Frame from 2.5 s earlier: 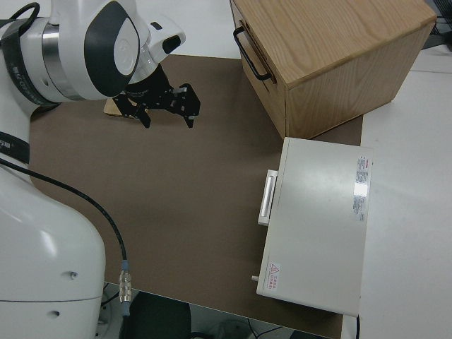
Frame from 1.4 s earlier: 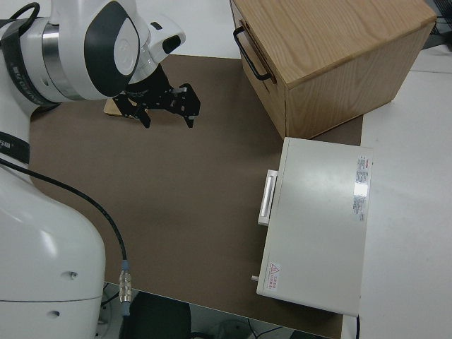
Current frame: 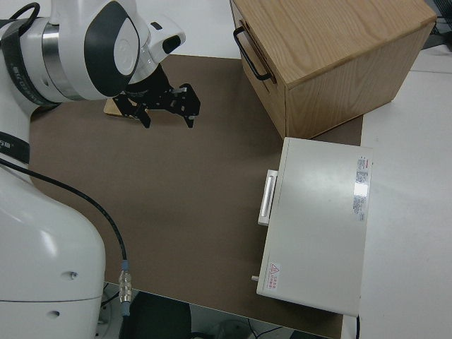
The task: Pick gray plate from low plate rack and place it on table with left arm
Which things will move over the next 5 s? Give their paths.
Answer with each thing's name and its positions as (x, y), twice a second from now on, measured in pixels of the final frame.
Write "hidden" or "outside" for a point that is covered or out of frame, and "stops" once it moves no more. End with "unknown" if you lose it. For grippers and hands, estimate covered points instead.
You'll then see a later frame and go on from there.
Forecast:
gray plate: hidden hidden hidden (16, 171) (21, 174) (26, 177) stops

